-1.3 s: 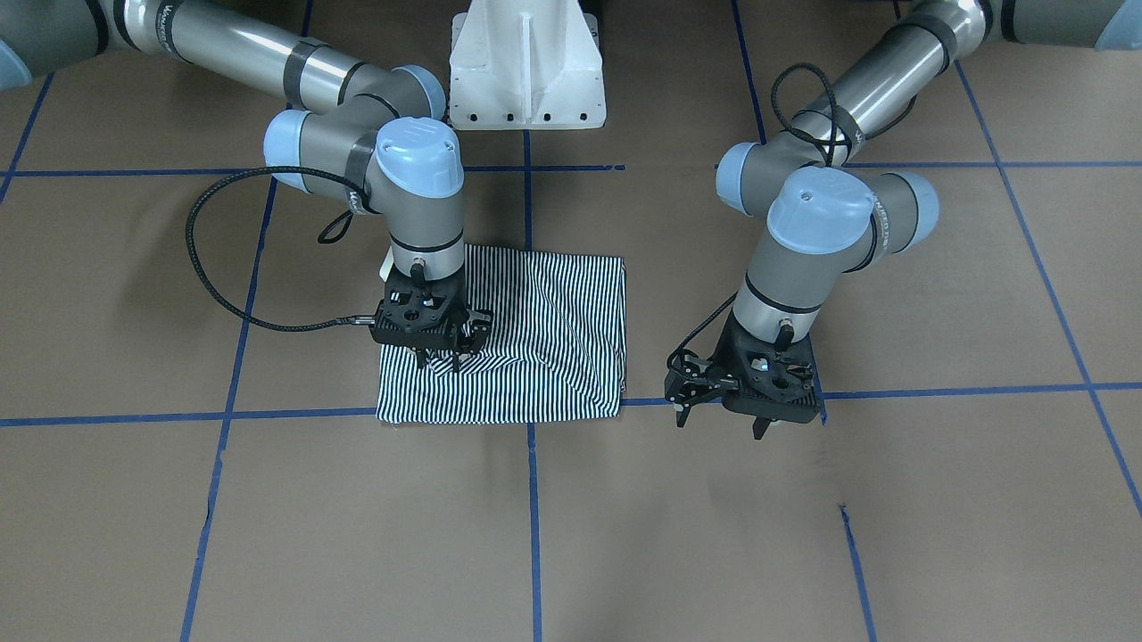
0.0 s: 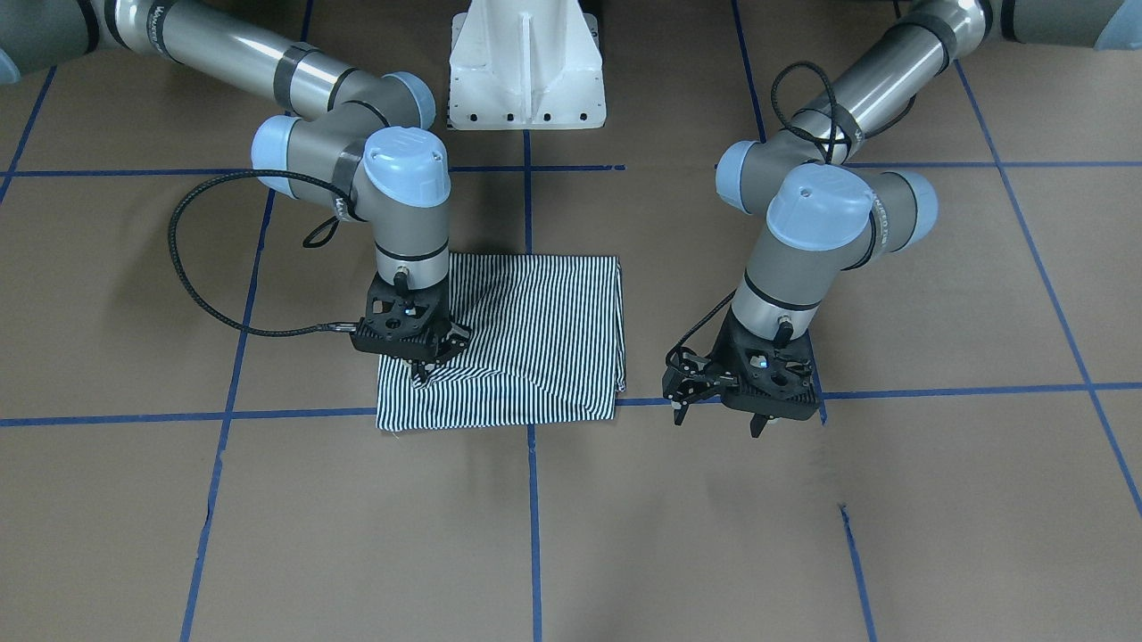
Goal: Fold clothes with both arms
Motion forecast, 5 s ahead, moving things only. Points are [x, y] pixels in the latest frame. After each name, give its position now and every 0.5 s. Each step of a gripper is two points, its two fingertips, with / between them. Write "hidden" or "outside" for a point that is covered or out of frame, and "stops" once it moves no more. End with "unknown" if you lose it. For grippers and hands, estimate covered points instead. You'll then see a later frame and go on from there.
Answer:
robot's left gripper: [750, 433]/[680, 421] [749, 432]/[679, 420] [753, 417]/[683, 403] [824, 319]/[751, 301] [1054, 247]/[966, 228] outside/[1122, 232] outside/[1138, 222] outside/[1134, 217] outside outside outside
robot's right gripper: [423, 379]/[421, 378] [423, 390]/[400, 387] [439, 388]/[371, 384] [314, 338]/[233, 343] [19, 281]/outside outside outside outside stops

